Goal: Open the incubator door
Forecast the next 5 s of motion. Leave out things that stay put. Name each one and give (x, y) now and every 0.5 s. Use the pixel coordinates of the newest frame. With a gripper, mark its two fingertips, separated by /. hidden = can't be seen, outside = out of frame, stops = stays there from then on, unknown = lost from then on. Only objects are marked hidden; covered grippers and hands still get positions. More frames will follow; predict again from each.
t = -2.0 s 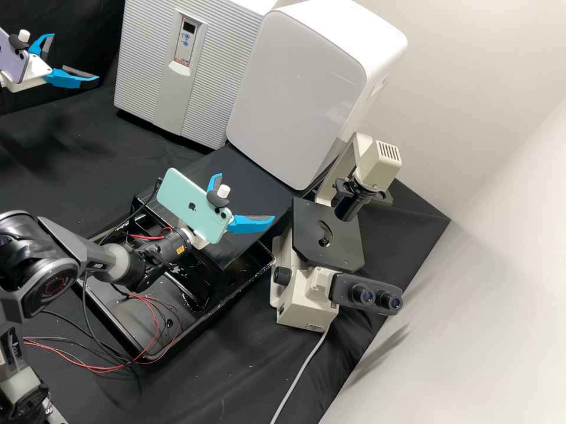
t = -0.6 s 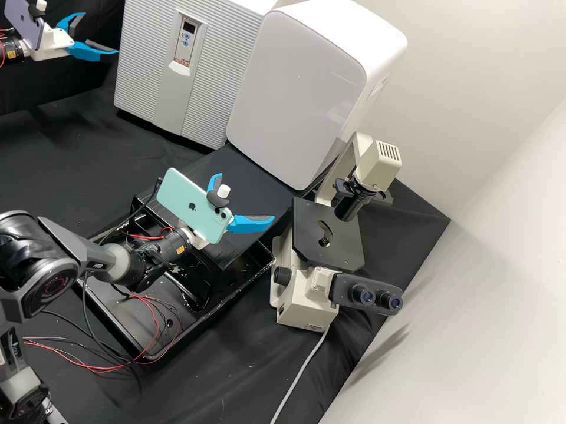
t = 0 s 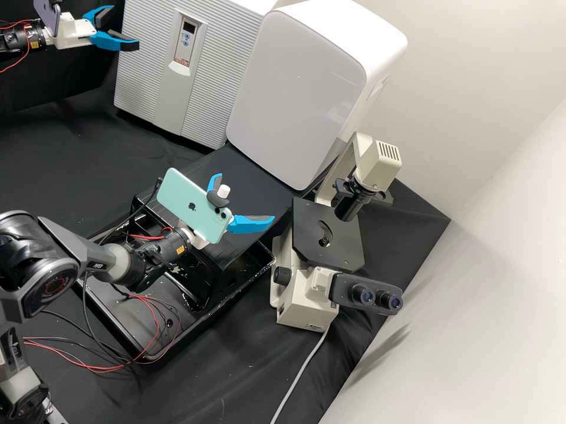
left gripper: (139, 44)/(114, 6) (154, 56)/(129, 18) (150, 60)/(128, 23) (147, 62)/(128, 26) (145, 62)/(128, 26) (145, 59)/(128, 26) (144, 56)/(128, 26) (143, 56)/(129, 31) (141, 61)/(132, 41) (139, 62)/(133, 46) (129, 60)/(117, 40)

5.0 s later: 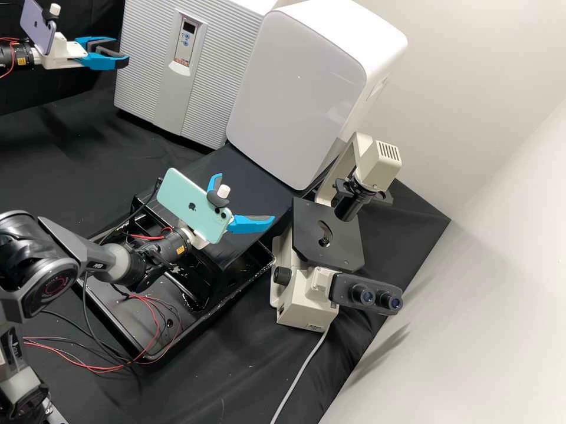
left gripper: (129, 60)/(117, 40) (119, 48)/(95, 26) (139, 48)/(111, 13) (151, 53)/(124, 16) (156, 58)/(128, 21) (154, 62)/(128, 26) (153, 62)/(127, 26) (151, 57)/(127, 26) (148, 50)/(128, 29) (144, 47)/(128, 31) (142, 47)/(127, 31)

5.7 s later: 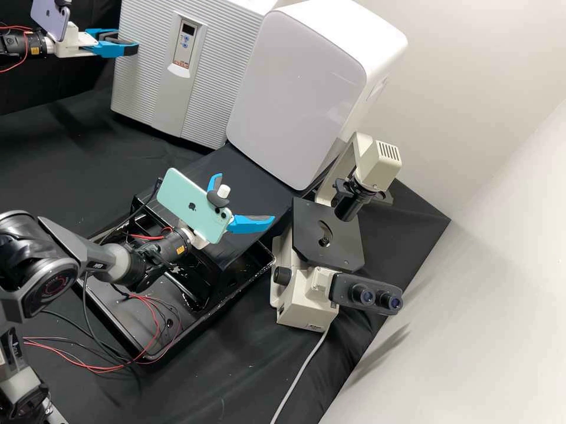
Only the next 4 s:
ribbed gray incubator door: (180, 67) (178, 72) (179, 76) (180, 77) (180, 77) (180, 77) (185, 82) (190, 88) (195, 94)
left gripper: (139, 48)/(126, 33) (122, 59)/(113, 46) (93, 31)/(87, 19) (83, 18)/(76, 11) (107, 27)/(100, 19) (129, 44)/(123, 34) (124, 42)/(117, 32) (119, 40)/(111, 30) (114, 38)/(105, 28)

